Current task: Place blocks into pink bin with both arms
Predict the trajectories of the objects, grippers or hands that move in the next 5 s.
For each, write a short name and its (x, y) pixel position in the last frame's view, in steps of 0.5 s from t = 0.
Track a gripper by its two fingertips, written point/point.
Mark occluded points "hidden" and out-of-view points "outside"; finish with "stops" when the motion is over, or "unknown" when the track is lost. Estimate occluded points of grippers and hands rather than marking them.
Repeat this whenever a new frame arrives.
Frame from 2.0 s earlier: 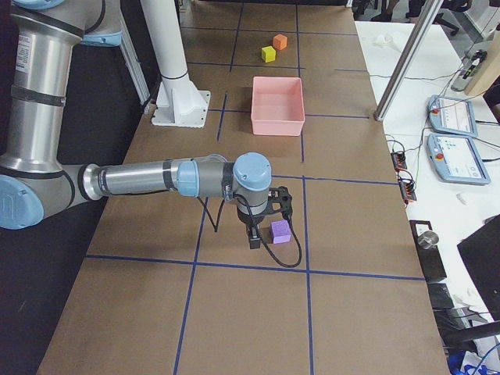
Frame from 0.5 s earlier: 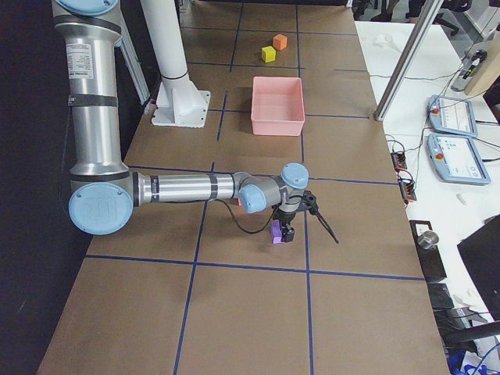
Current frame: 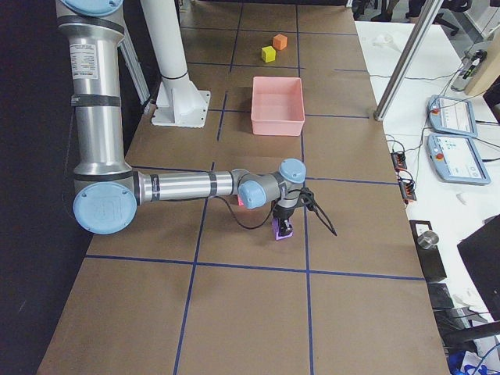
purple block: (282, 229) (285, 175) (287, 122) (281, 111) (273, 103) (268, 96) stops
orange block: (280, 42) (280, 42) (280, 42) (280, 42) (280, 42) (280, 42) (280, 42) (286, 41) (291, 42) (289, 57) (286, 73)
robot's left gripper: outside outside outside/(283, 2) (286, 6)/(280, 12) (287, 18)/(281, 24) (283, 30)/(277, 37) (279, 37)/(273, 43) (279, 43)/(274, 47) (293, 36)/(289, 40) (295, 43)/(295, 48) (284, 72)/(285, 78)
robot's right gripper: (275, 219)/(281, 234) (285, 181)/(288, 193) (284, 119)/(284, 129) (272, 88)/(270, 96) (268, 80)/(264, 93) (265, 83)/(261, 96) (265, 85)/(261, 99) (272, 90)/(271, 104) (276, 108)/(278, 123) (272, 134)/(278, 151) (258, 163)/(266, 181)

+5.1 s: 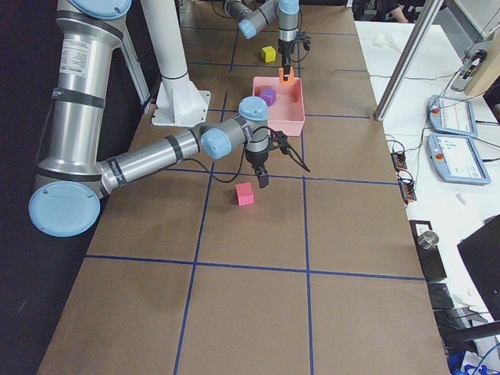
red block: (245, 194) (245, 194) (245, 194) (245, 194) (245, 193) (254, 162) (263, 127) (270, 102) (266, 112) (263, 120) (263, 120)
orange block: (286, 76) (287, 84) (288, 92) (289, 98) stops
robot's left gripper: (283, 75)/(284, 81) (282, 75)/(284, 85) (282, 75)/(284, 85) (282, 75)/(284, 85) (282, 75)/(284, 85) (283, 64)/(281, 73) (282, 50)/(276, 58) (277, 45)/(269, 52) (274, 43)/(265, 50) stops
robot's right gripper: (255, 168)/(263, 187) (252, 180)/(257, 199) (248, 174)/(252, 193) (241, 185)/(245, 203) (241, 188)/(244, 201) (248, 164)/(249, 176) (266, 119)/(265, 130) (270, 94)/(267, 104) (270, 90)/(265, 103) stops

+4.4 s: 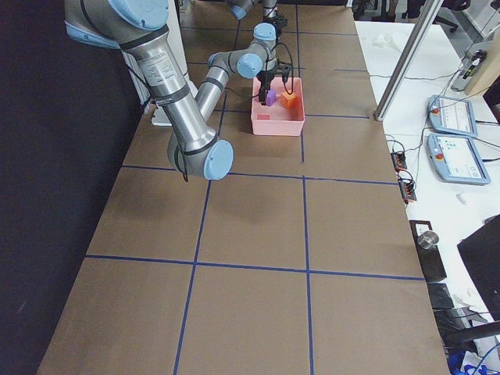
yellow block: hidden hidden (268, 54) (269, 54) (270, 53) hidden (285, 49) (282, 63) (278, 78) (269, 94) (262, 107)
robot's left gripper: (275, 44)/(264, 50) (275, 46)/(263, 51) (274, 47)/(263, 52) (271, 50)/(260, 54) (269, 54)/(260, 57) (272, 52)/(265, 54) (286, 47)/(282, 51) (286, 56)/(284, 60) (275, 78)/(276, 84) (275, 63)/(272, 71) (288, 28)/(282, 36)
robot's right gripper: (268, 90)/(264, 104) (267, 92)/(263, 106) (266, 94)/(262, 108) (265, 97)/(261, 111) (265, 96)/(262, 110) (272, 96)/(270, 110) (278, 109)/(280, 125) (283, 142)/(291, 160) (278, 169)/(289, 188) (267, 187)/(278, 208) (246, 215)/(254, 240)

